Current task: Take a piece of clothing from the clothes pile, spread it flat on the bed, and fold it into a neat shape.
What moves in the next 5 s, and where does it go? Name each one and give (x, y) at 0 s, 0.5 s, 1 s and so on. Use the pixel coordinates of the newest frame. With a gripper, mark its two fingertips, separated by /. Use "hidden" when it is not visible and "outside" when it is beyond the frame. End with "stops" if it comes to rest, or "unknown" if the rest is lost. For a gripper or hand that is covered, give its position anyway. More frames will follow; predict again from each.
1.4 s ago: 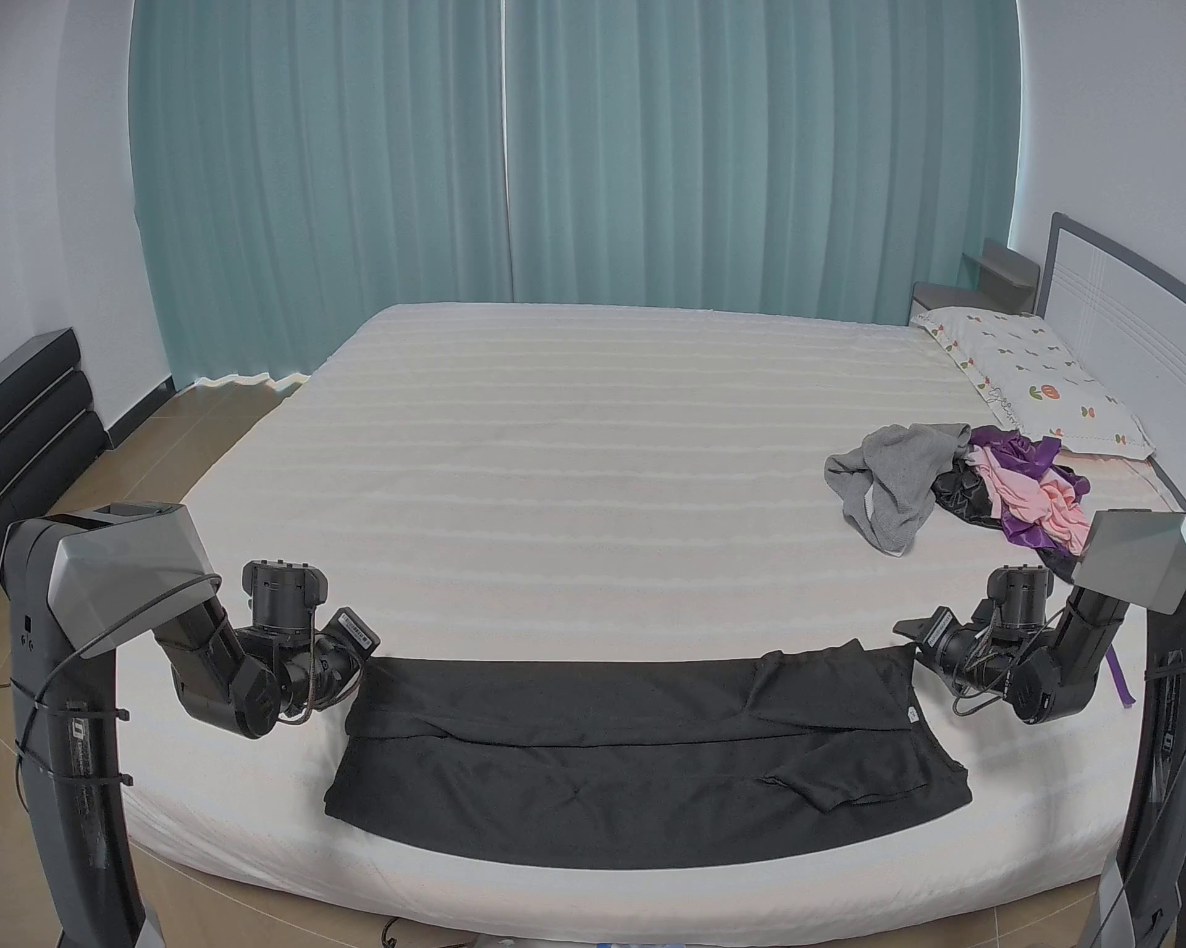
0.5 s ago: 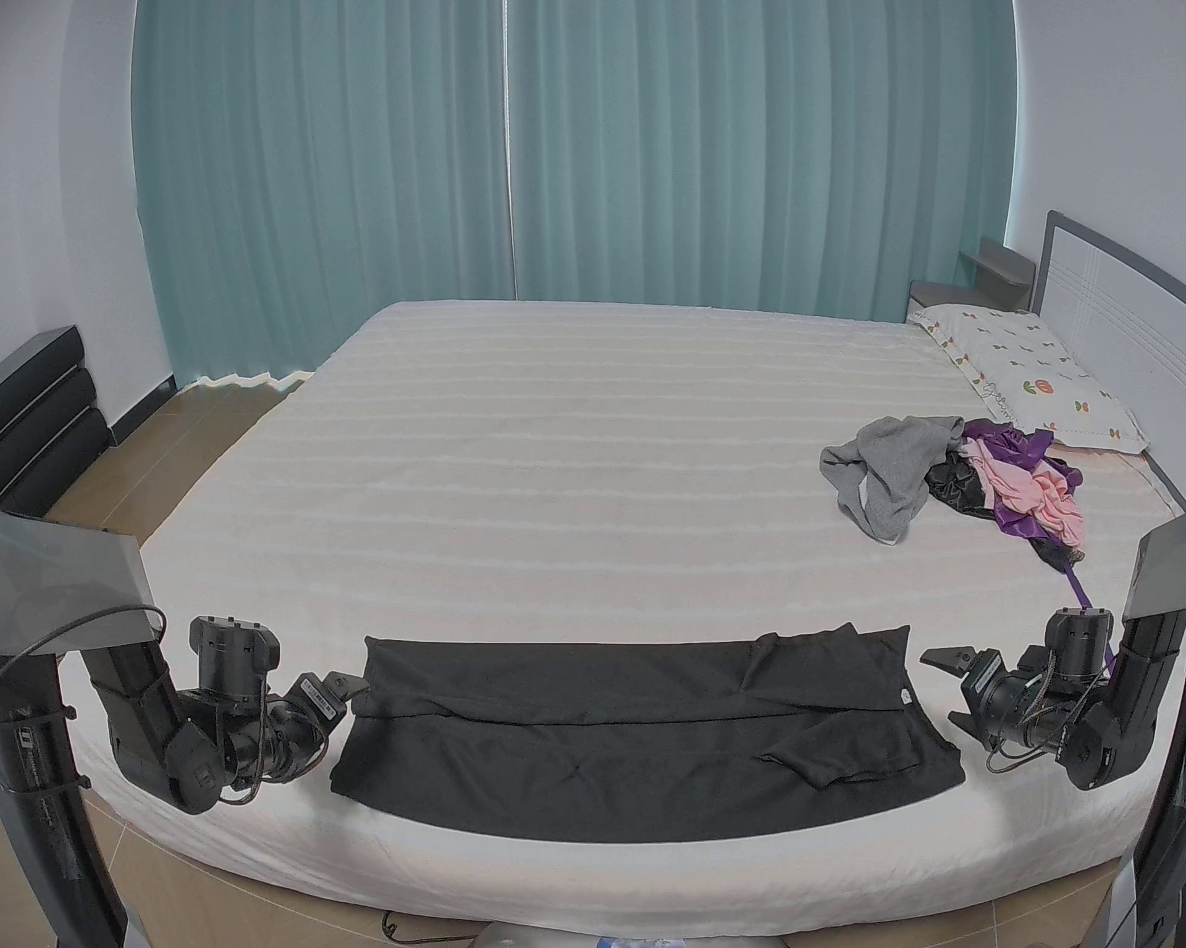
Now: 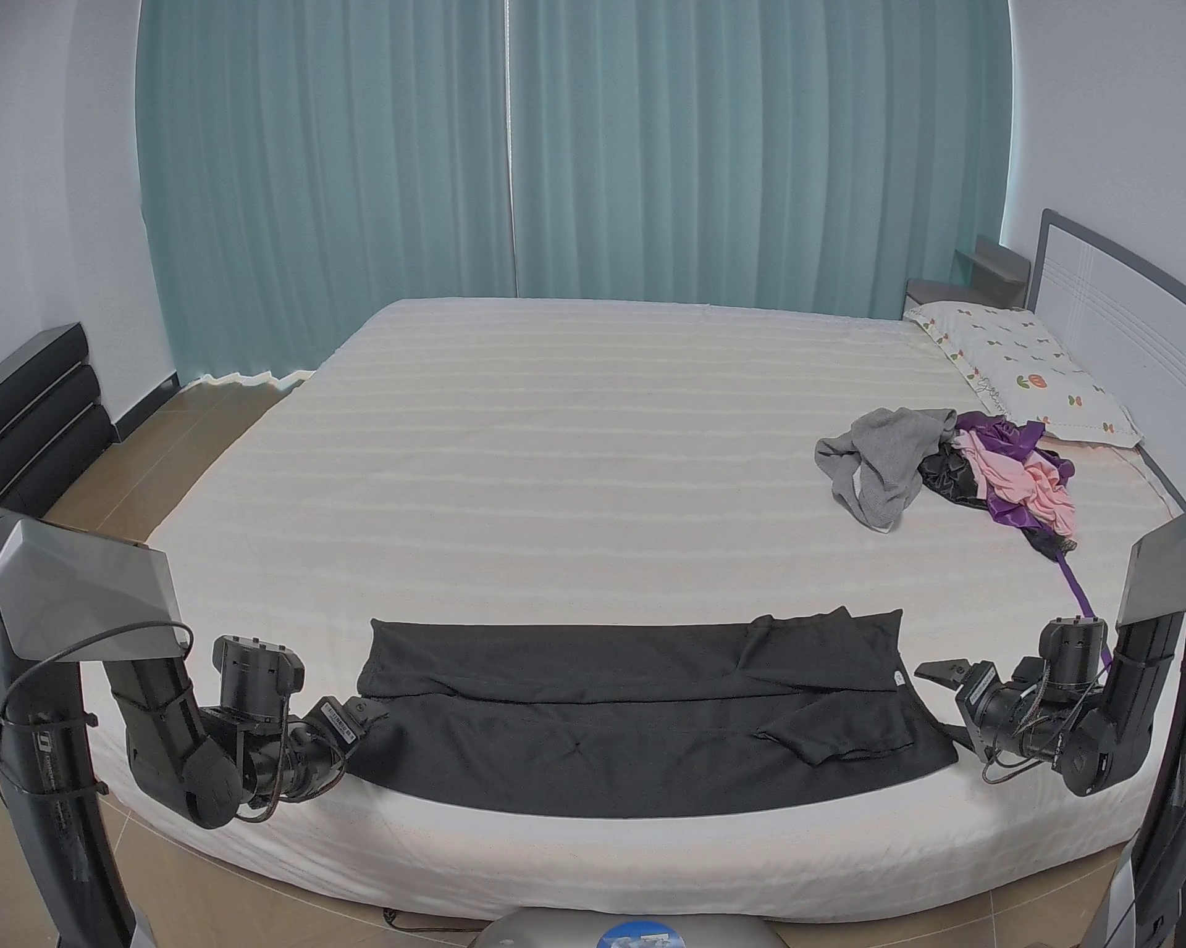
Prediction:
robot's left gripper: (329, 766)/(382, 713) (351, 755)/(356, 751) (335, 770)/(339, 768) (320, 770)/(349, 749) (309, 741)/(360, 687) (344, 687)/(400, 644) (356, 689)/(421, 666) (357, 689)/(424, 677) (384, 692)/(397, 689) (380, 669)/(385, 667) (379, 666)/(384, 665)
robot's right gripper: (919, 674)/(947, 730) (923, 667)/(951, 723) (919, 670)/(948, 726) (908, 676)/(938, 731) (907, 676)/(937, 730) (903, 681)/(934, 735) (899, 684)/(930, 737) (898, 685)/(929, 739) (898, 685)/(929, 738) (903, 681)/(933, 735) (920, 664)/(947, 720)

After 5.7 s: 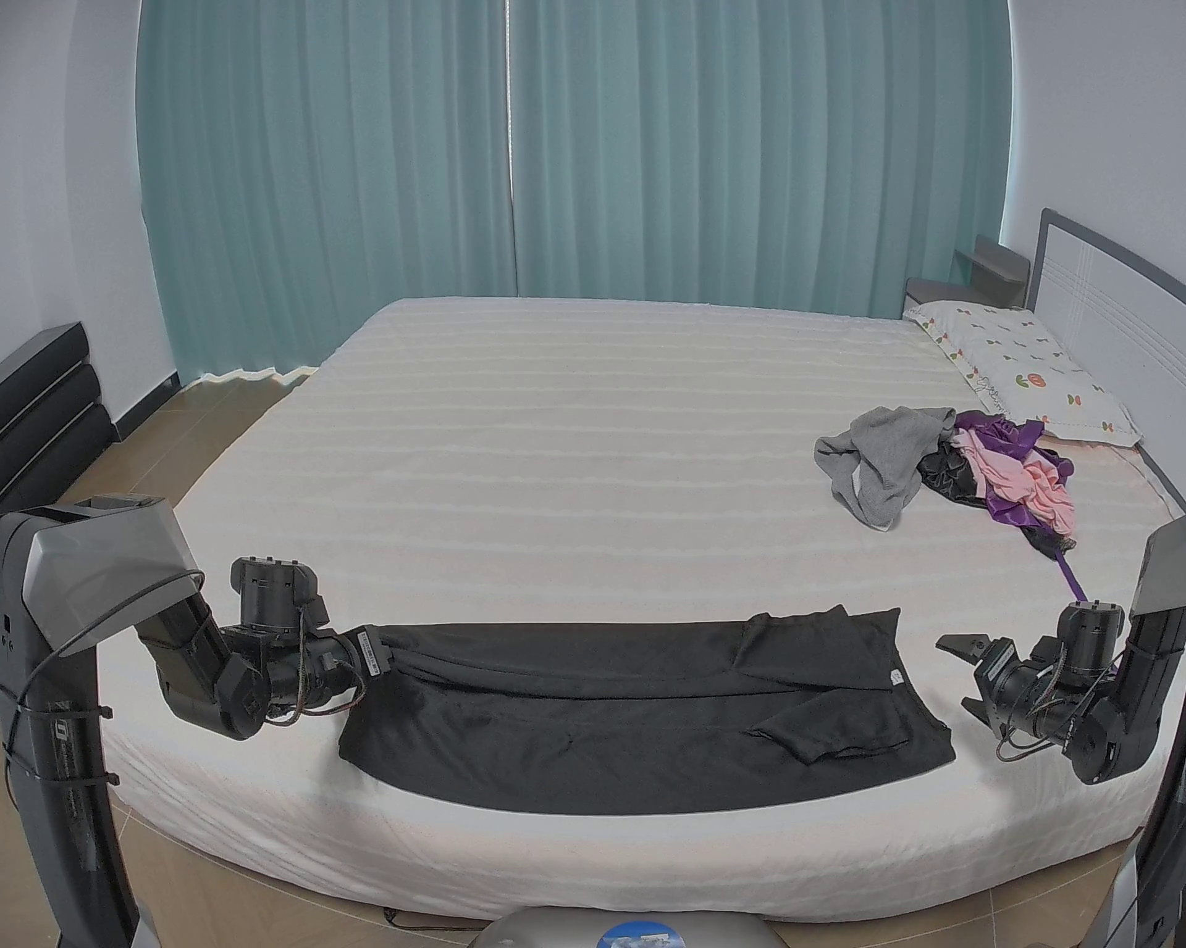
black garment: (643, 715) (643, 711) (645, 688) (620, 684) (590, 685) (555, 685) (502, 683) (469, 700) stops
robot's left gripper: (381, 656)/(386, 654) (381, 655)/(386, 653) (391, 636)/(395, 633) (401, 631)/(406, 628) (416, 624)/(422, 622) (461, 614)/(468, 612) (518, 606)/(525, 604) (551, 617)/(564, 614) (529, 634)/(613, 600) (461, 643)/(533, 589) (410, 685)/(455, 608)
robot's right gripper: (940, 646)/(965, 703) (939, 648)/(963, 706) (937, 650)/(962, 707) (937, 650)/(961, 707) (935, 650)/(957, 709) (929, 657)/(951, 716) (928, 659)/(951, 717) (927, 660)/(951, 718) stops

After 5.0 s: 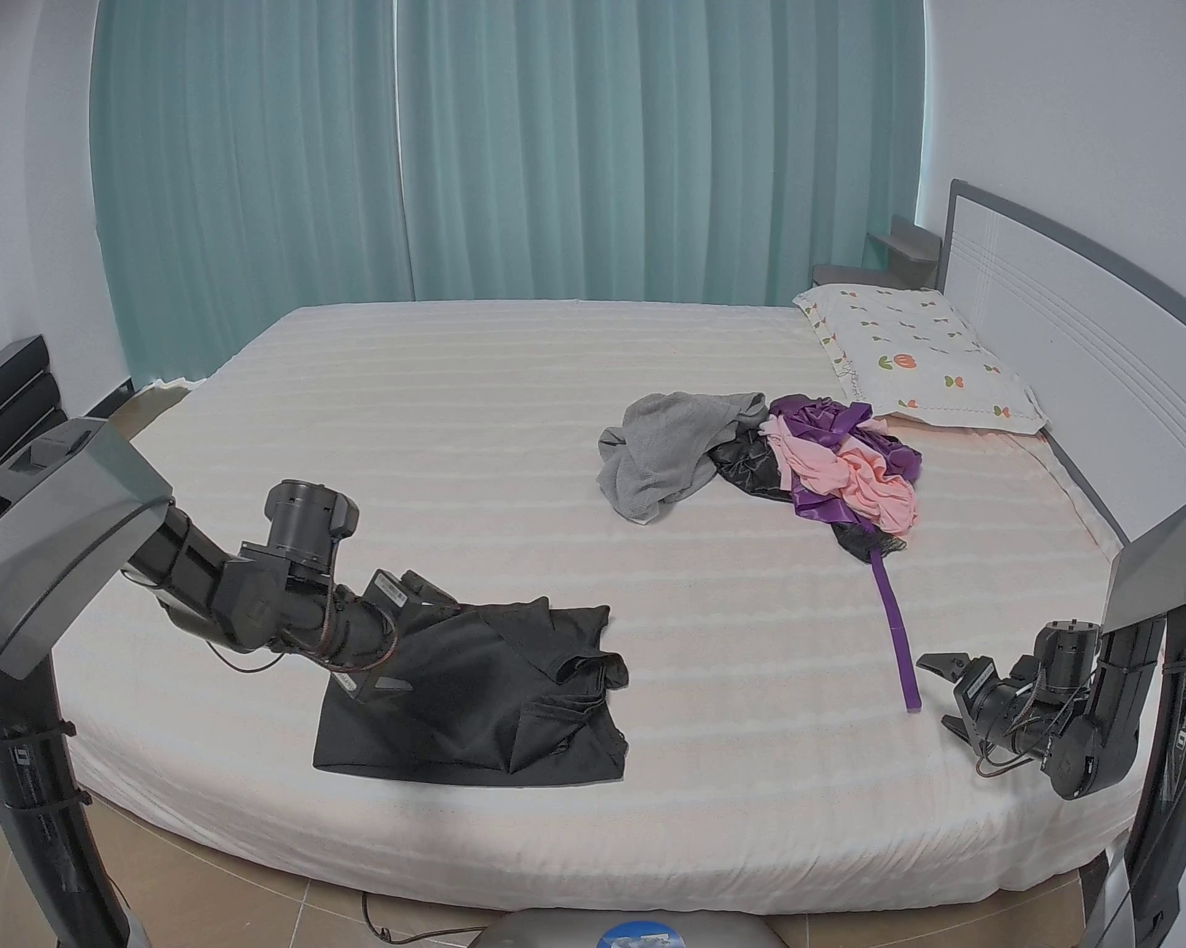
black garment: (473, 700) (545, 700) (634, 700) (666, 707) stops
robot's left gripper: (410, 685)/(455, 608) (379, 691)/(417, 613) stops
robot's right gripper: (920, 665)/(944, 721) (868, 665)/(903, 716) (778, 708)/(840, 740) (746, 710)/(820, 730) (787, 731)/(864, 739) (837, 711)/(905, 727) (783, 705)/(843, 723) (767, 721)/(825, 736) (803, 738)/(806, 738) (828, 750)/(832, 751) (808, 747)/(859, 755)

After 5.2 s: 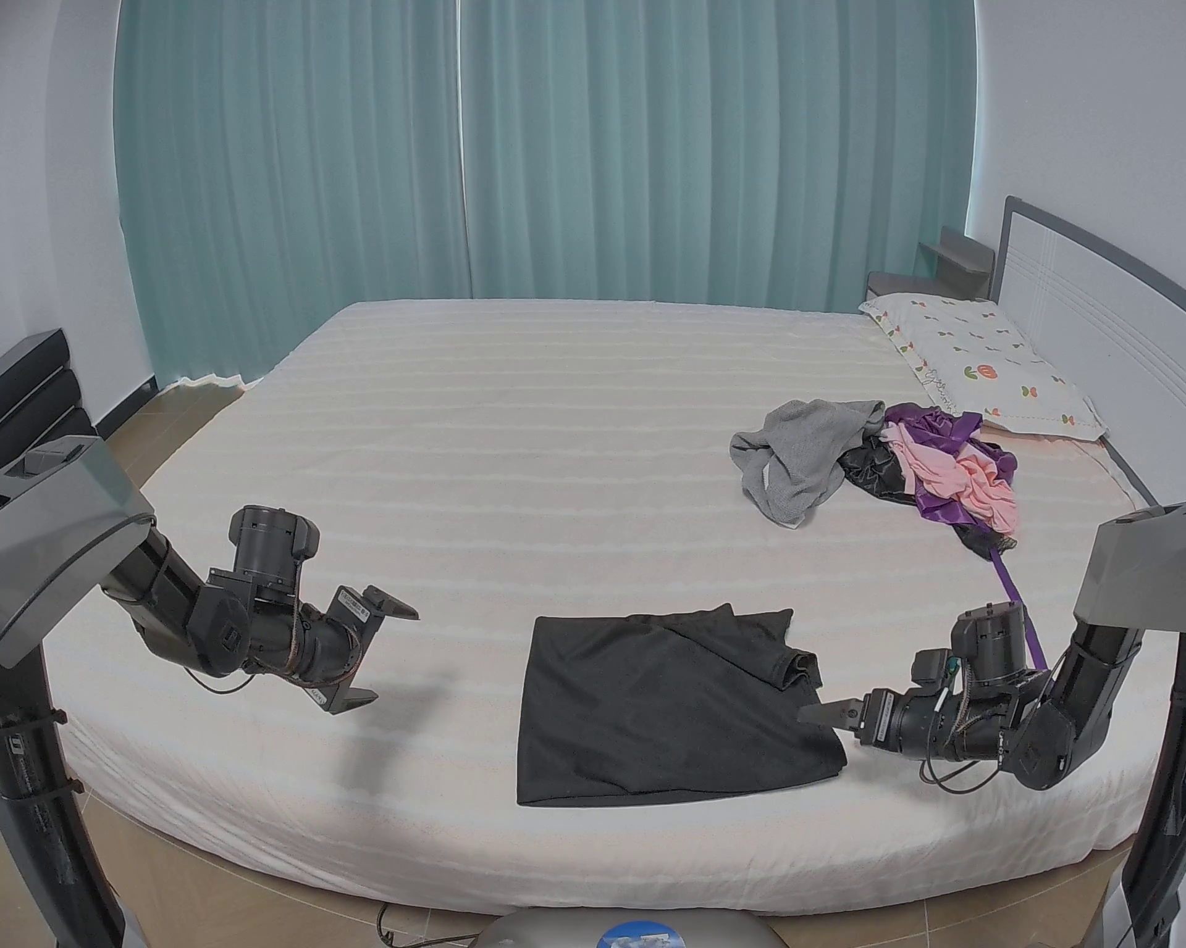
black garment: (673, 709) (675, 727) (676, 735) (676, 735) (676, 735) (676, 735) (678, 734) (679, 734) (680, 733) (680, 733) (678, 722)
robot's right gripper: (802, 718)/(857, 736) (741, 690)/(800, 717) (720, 658)/(782, 687) (776, 586)/(829, 622) (768, 608)/(817, 641) (766, 618)/(814, 650) (803, 633)/(806, 635) (816, 627)/(818, 629) (822, 633)/(824, 635) (806, 626)/(850, 662) (821, 704)/(869, 730)

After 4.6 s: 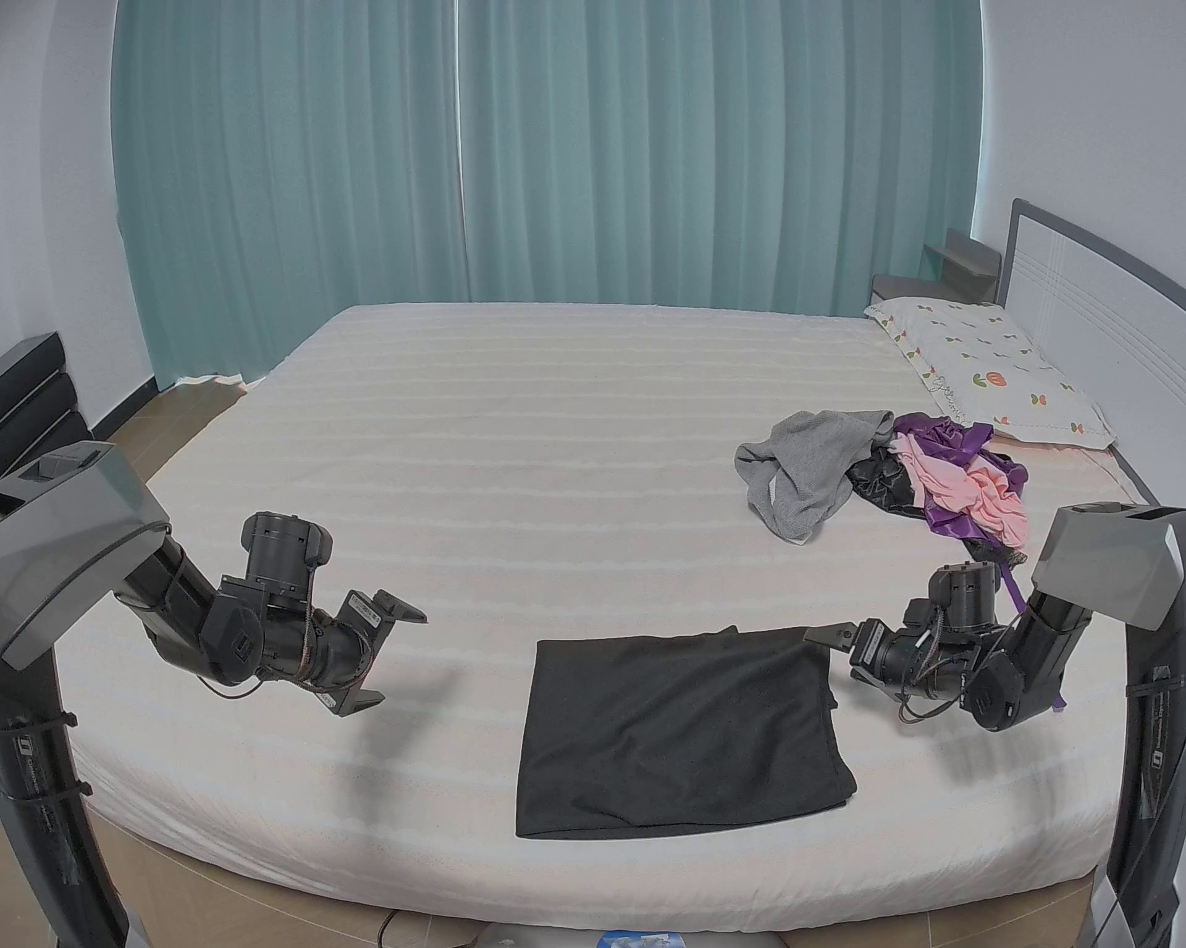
black garment: (680, 733) (678, 719) (677, 707) (681, 707) (682, 707) (683, 707) (684, 707) (685, 706) (688, 705) (687, 705) (684, 694)
robot's right gripper: (809, 638)/(854, 674) (818, 716)/(867, 739) (817, 759)/(843, 765) (845, 767)/(848, 768) (849, 773)/(852, 774) (820, 697)/(870, 715) (783, 609)/(828, 638) (796, 613)/(804, 618) (810, 613)/(812, 615) (796, 600)/(838, 632) (829, 621)/(865, 663)

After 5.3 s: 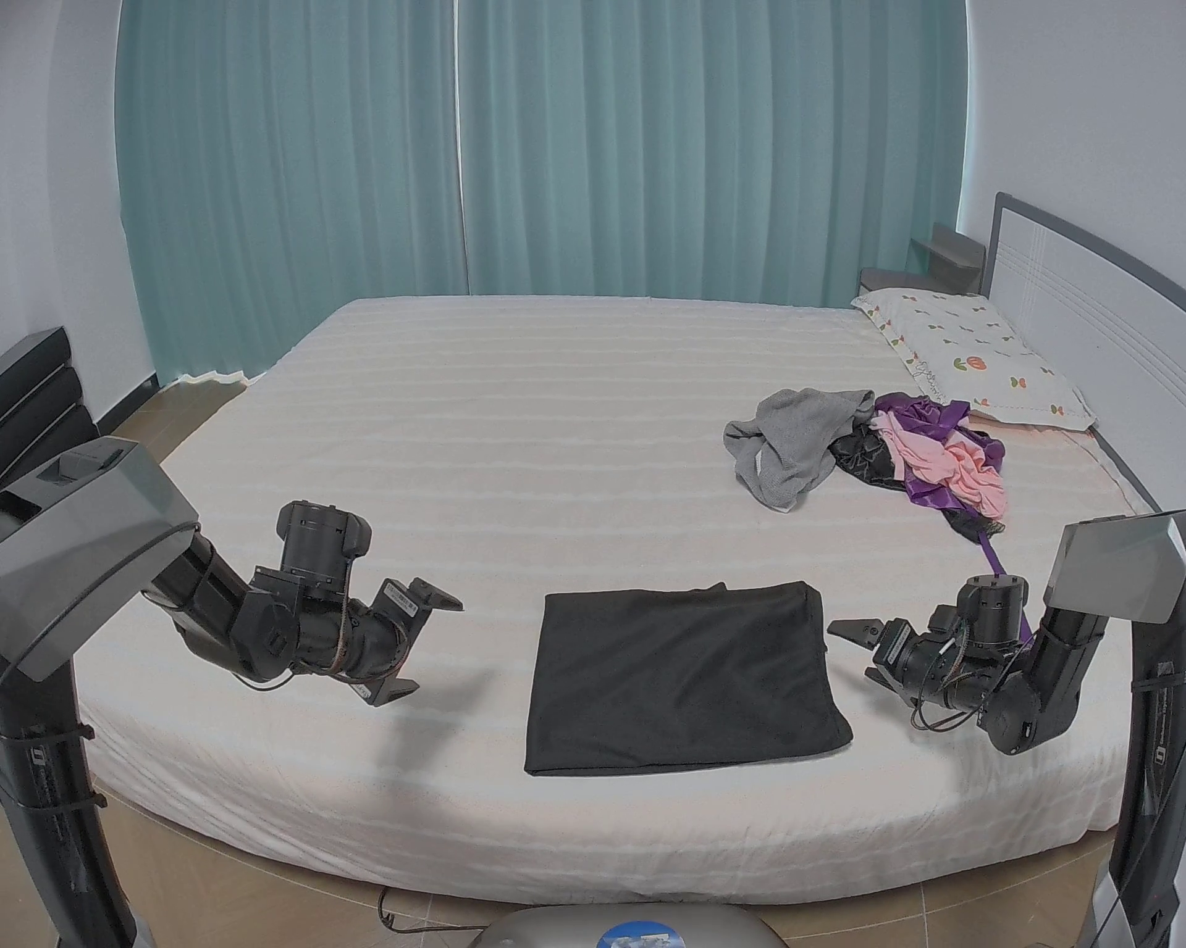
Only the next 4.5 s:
black garment: (682, 680) (647, 685) (612, 691) (612, 691) (611, 691) (610, 691) (611, 691) (613, 691) (610, 691) (600, 692)
robot's left gripper: (416, 685)/(458, 610) (448, 673)/(500, 607) (457, 673)/(522, 641) (458, 683)/(522, 650) (469, 675)/(507, 653) (477, 665)/(481, 663) (477, 670)/(481, 668) (470, 663)/(474, 661) (462, 665)/(465, 663) (450, 660)/(454, 657)
robot's right gripper: (831, 631)/(867, 674) (828, 631)/(863, 676) (827, 627)/(861, 670) (824, 638)/(859, 680) (824, 638)/(859, 681) (824, 638)/(859, 681) (824, 638)/(859, 681) (817, 640)/(853, 683) (806, 645)/(842, 687) (805, 647)/(842, 689)

